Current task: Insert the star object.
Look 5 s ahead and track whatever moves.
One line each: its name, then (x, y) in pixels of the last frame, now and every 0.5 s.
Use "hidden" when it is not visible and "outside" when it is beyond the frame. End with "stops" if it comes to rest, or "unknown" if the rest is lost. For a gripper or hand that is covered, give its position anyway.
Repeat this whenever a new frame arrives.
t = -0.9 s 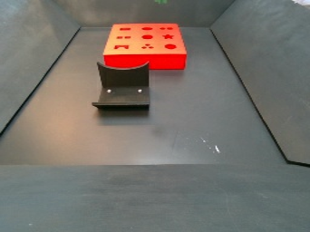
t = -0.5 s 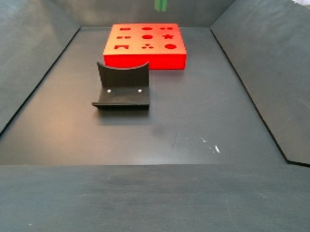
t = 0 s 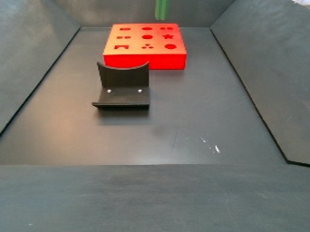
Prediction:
green star peg: (162, 9) (166, 9) (167, 12) (165, 15) (165, 15) (167, 16) (167, 17) (166, 18) (166, 18) stops

